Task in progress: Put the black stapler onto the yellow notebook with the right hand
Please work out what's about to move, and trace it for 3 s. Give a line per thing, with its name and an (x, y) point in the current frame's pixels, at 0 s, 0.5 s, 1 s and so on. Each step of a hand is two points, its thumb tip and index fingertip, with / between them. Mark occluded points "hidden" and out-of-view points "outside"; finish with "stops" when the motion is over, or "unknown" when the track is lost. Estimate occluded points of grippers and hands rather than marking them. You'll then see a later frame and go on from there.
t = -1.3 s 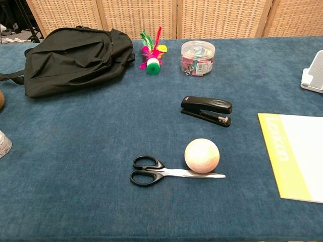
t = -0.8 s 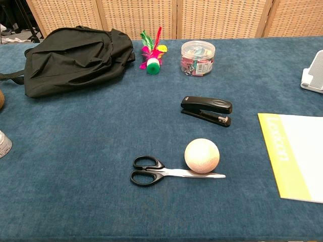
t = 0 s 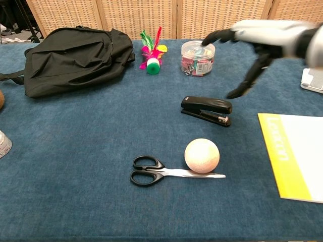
black stapler: (206, 110) (206, 110) (210, 106) (255, 97) (304, 117) (309, 140) (309, 142)
right robot hand: (228, 97)/(203, 44) (201, 116)/(190, 92) (204, 108)/(199, 94) (249, 98)/(244, 84) (305, 119)/(297, 104) (314, 143)/(298, 124) (322, 106)/(275, 68)

